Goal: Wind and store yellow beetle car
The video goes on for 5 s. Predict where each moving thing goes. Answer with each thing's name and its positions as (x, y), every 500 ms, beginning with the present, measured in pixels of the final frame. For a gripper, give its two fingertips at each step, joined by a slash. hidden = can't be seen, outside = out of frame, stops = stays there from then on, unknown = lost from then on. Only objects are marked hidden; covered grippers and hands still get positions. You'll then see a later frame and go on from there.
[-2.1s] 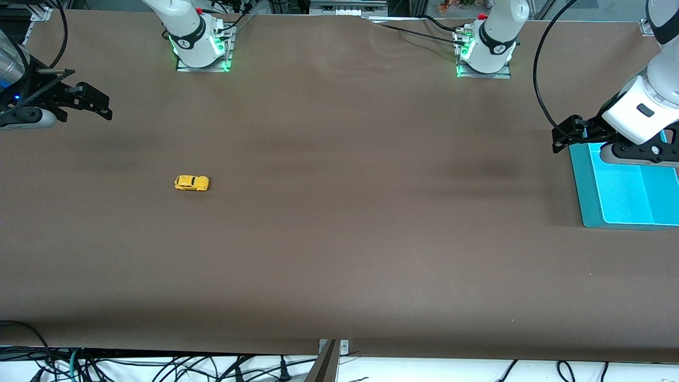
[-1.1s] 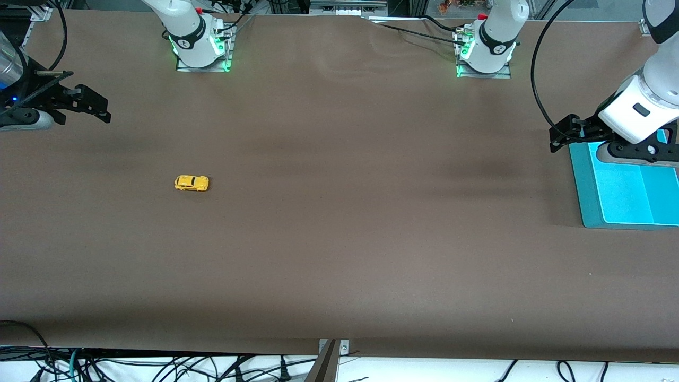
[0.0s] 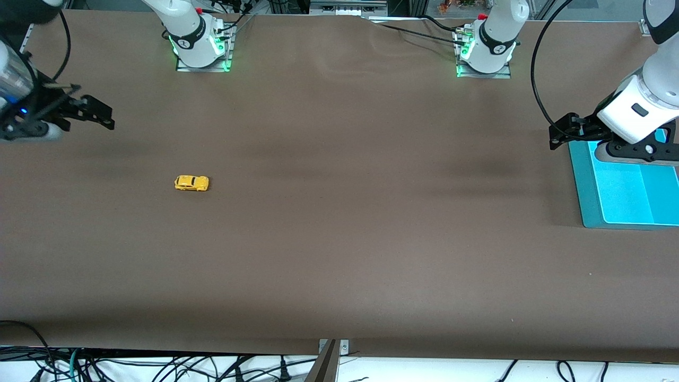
yellow toy beetle car: (192, 184) (192, 184) (192, 184) (192, 184) (192, 184) (196, 183) (199, 182) (191, 185) (170, 184) (144, 183) (141, 181)
robot's left gripper: (553, 145)/(597, 148) (553, 140)/(596, 143) (553, 140)/(596, 143) (550, 140)/(594, 143) (529, 133)/(573, 140) (535, 133)/(579, 139) stops
robot's right gripper: (72, 128)/(112, 126) (128, 161)/(162, 152) (171, 187)/(190, 163) (179, 188)/(186, 162) (183, 190)/(189, 165) (187, 187)/(190, 175) (196, 187)/(197, 176) (187, 189)/(188, 178) (166, 189)/(168, 178) (135, 187)/(137, 176) (129, 186)/(132, 175)

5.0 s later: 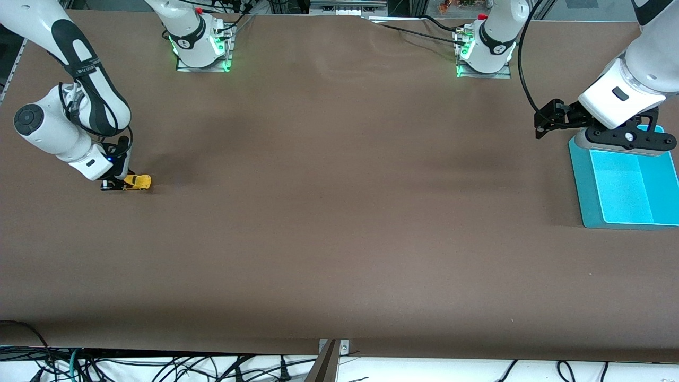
yellow toy beetle car: (135, 181) (213, 182) (291, 182) (379, 182) (469, 181) (556, 180) stops
robot's left gripper: (539, 134)/(584, 139) (539, 134)/(584, 139) (540, 134)/(584, 140) (542, 135)/(587, 140) (540, 138)/(583, 143) (536, 143)/(578, 148) (534, 136)/(571, 149) (555, 148)/(580, 172) (560, 153)/(570, 181) (565, 164)/(569, 190) (556, 170)/(561, 194)
robot's right gripper: (129, 186)/(131, 175) (143, 196)/(145, 171) (139, 216)/(143, 187) (100, 199)/(121, 168) (85, 168)/(120, 149) (75, 151)/(113, 145) (76, 148)/(113, 144) (75, 148)/(112, 144) (68, 148)/(106, 145) stops

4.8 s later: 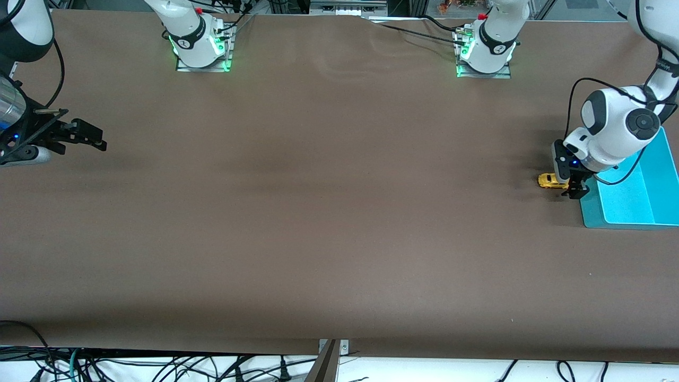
yellow toy beetle car: (556, 180) (559, 182) (562, 183) (571, 182) (589, 176) (624, 174) (625, 180) (616, 183) stops
robot's left gripper: (561, 169)/(566, 194) (555, 175)/(558, 192) (556, 178)/(558, 191) (572, 175)/(574, 190) (592, 166)/(595, 183) (646, 159)/(648, 176) (621, 175)/(622, 189) (622, 174)/(624, 196) (654, 165)/(659, 195) (639, 164)/(651, 197) (597, 159)/(617, 190)

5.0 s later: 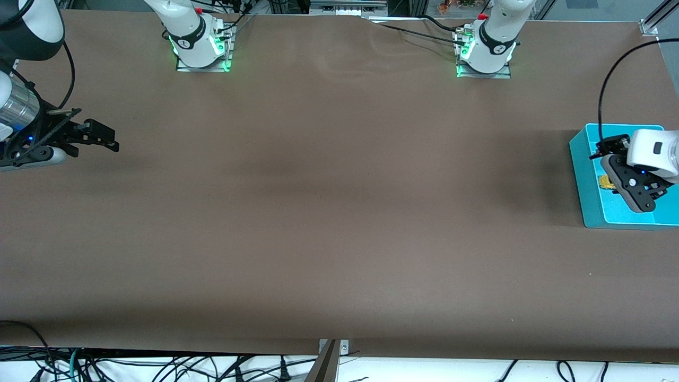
robot's left gripper: (596, 158)/(616, 189) (567, 151)/(597, 179) (536, 140)/(572, 163) (553, 144)/(596, 159) (554, 151)/(596, 157) (555, 142)/(597, 147) stops
robot's right gripper: (79, 153)/(115, 148) (84, 153)/(121, 147) (82, 152)/(119, 148) (66, 143)/(107, 138) stops

